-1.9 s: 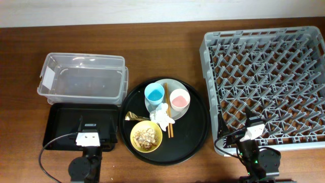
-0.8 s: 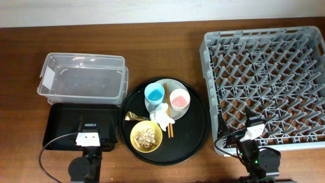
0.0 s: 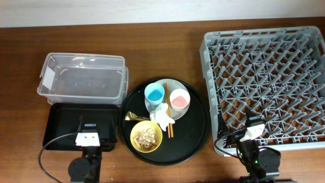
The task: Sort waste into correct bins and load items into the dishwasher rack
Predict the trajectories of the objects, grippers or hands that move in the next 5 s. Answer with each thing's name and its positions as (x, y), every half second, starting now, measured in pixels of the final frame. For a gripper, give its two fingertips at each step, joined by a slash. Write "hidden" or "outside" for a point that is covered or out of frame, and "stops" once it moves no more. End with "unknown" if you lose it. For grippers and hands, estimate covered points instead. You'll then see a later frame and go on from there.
gold wrapper: (136, 117) (136, 117) (136, 117) (136, 117) (136, 117) (127, 107) (78, 81) (77, 81) stops
crumpled white napkin: (161, 117) (161, 117) (161, 117) (161, 117) (161, 116) (160, 116) (160, 116) (160, 116) (160, 116) (160, 116) (153, 108)
robot's left gripper: (82, 116)/(111, 116) (79, 103)/(112, 109) (118, 114)/(125, 111) (131, 122)/(138, 117) (132, 116)/(132, 116) (107, 88)/(107, 88) (66, 76)/(78, 65) (136, 101)/(152, 103) (151, 114)/(167, 119) (152, 115)/(166, 119) (158, 118)/(158, 118)

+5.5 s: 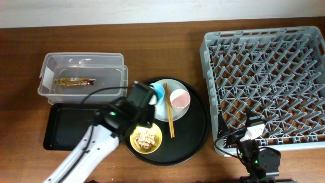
crumpled white napkin: (145, 100) hidden (94, 79) stops
robot's left gripper: (147, 113)/(147, 113) (87, 76)/(87, 76) (85, 78)/(98, 72) (112, 133)/(112, 133) (113, 131)/(117, 131) (78, 148)/(78, 148) (77, 167)/(77, 167) (78, 157)/(78, 156) (72, 142)/(76, 136) (127, 121)/(140, 120) (152, 132)/(160, 133)

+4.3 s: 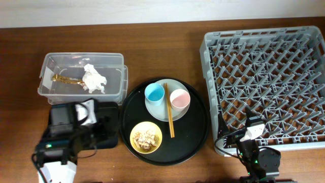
yellow bowl: (146, 137) (146, 137) (146, 137) (146, 135) (144, 131) (109, 121) (88, 115) (82, 114) (76, 111) (78, 108) (102, 111)
food scraps: (146, 139) (146, 139) (146, 139) hidden hidden hidden (86, 118) (80, 124) (76, 131) stops
robot's left gripper: (107, 128)/(117, 123) (153, 130)/(161, 131) (152, 132)/(160, 133) (159, 137)/(163, 138) (157, 133)/(157, 133) (131, 117)/(131, 117) (91, 109)/(91, 109) (81, 107)/(81, 107) (70, 108)/(70, 108) (69, 107)/(69, 107) (97, 91)/(97, 91)

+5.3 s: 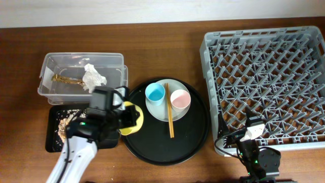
yellow bowl: (128, 118) (142, 129) stops
blue cup: (155, 94) (155, 94) (155, 94) (155, 94) (155, 94) (156, 94) (158, 82) (172, 89) (183, 97) (186, 99) (194, 91)
robot's left gripper: (137, 114)/(137, 114) (152, 128)/(156, 128) (146, 104)/(162, 106) (137, 98)/(153, 98) (142, 91)/(155, 91) (147, 95)/(150, 95) (138, 74)/(138, 74) (164, 82)/(164, 82) (175, 88)/(175, 88) (175, 89)/(175, 89) (169, 88)/(172, 93)
robot's right gripper: (220, 114)/(245, 109) (220, 114)/(245, 109) (220, 114)/(245, 109) (220, 114)/(245, 109) (220, 114)/(245, 109) (217, 115)/(241, 108) (225, 118)/(251, 103) (203, 109)/(201, 85) (195, 115)/(191, 93) (190, 118)/(186, 98) (194, 100)/(194, 83)

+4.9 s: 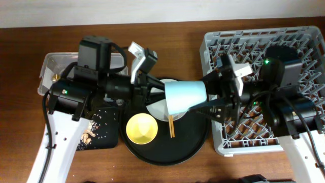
blue cup: (185, 97) (228, 70) (224, 76) (223, 83) (223, 83) (223, 83) hidden hidden hidden hidden (223, 83)
pink cup: hidden (180, 100) (180, 100) (180, 100) (180, 100) (180, 100) (174, 65) (188, 76) (203, 86) (218, 97) (233, 107)
robot's left gripper: (173, 92)/(173, 93) (138, 74)/(152, 80) (137, 78)/(150, 84) (137, 79)/(150, 84) (160, 94)/(173, 96) (172, 100)/(172, 100) (165, 63)/(165, 63) (180, 72)/(180, 72) (179, 73)/(179, 73) (174, 75)/(177, 76) (148, 75)/(157, 77)
robot's right gripper: (191, 107)/(189, 88) (222, 78)/(238, 74) (222, 81)/(237, 79) (218, 84)/(239, 82) (232, 95)/(261, 91) (228, 95)/(256, 92) (198, 95)/(211, 78) (193, 85)/(197, 71) (190, 84)/(193, 75) (194, 74)/(199, 65) (232, 105)/(246, 104)

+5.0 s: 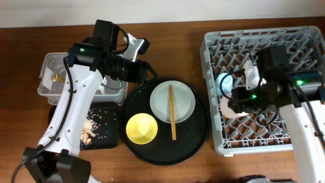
pink cup: (233, 107) (233, 118) (232, 123) stops
robot's left gripper: (148, 75)/(157, 77) (146, 77)/(155, 79) (139, 71)/(149, 72) (70, 75)/(89, 61) stops
robot's right gripper: (232, 105)/(246, 104) (232, 116)/(246, 116) (213, 106)/(237, 105) (171, 103)/(182, 99) (172, 106)/(176, 105) (174, 108)/(178, 107) (175, 110)/(179, 110) (172, 109)/(177, 109) (171, 111)/(175, 110) (171, 111)/(175, 111) (174, 112)/(177, 111)

